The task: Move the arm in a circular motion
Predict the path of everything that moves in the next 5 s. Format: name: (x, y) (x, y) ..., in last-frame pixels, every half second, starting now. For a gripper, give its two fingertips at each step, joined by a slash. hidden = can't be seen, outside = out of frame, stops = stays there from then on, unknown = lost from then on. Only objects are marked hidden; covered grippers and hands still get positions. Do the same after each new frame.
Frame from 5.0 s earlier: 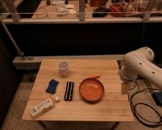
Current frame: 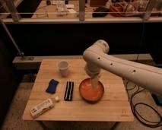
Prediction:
robot's right gripper: (95, 88)/(87, 72) (96, 87)/(88, 71) (97, 87)/(89, 71) (98, 87)/(90, 71) (99, 87)/(91, 71) (100, 87)/(92, 71) (100, 86)/(92, 71) (100, 86)/(92, 71) (101, 86)/(93, 71) (102, 86)/(94, 70) (103, 85)/(95, 70)

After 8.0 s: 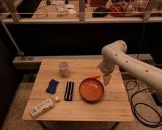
robot's right gripper: (106, 85)/(99, 70) (112, 96)/(104, 81) (110, 105)/(101, 88) (96, 113)/(85, 95) (83, 109)/(71, 93) (80, 93)/(70, 80) (91, 87)/(82, 73) (104, 85)/(97, 71) (110, 92)/(102, 78) (113, 108)/(104, 91) (102, 113)/(91, 96)

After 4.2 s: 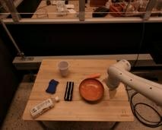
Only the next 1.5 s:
robot's right gripper: (112, 98)/(104, 82) (110, 112)/(100, 94) (95, 113)/(85, 96) (81, 105)/(69, 90)

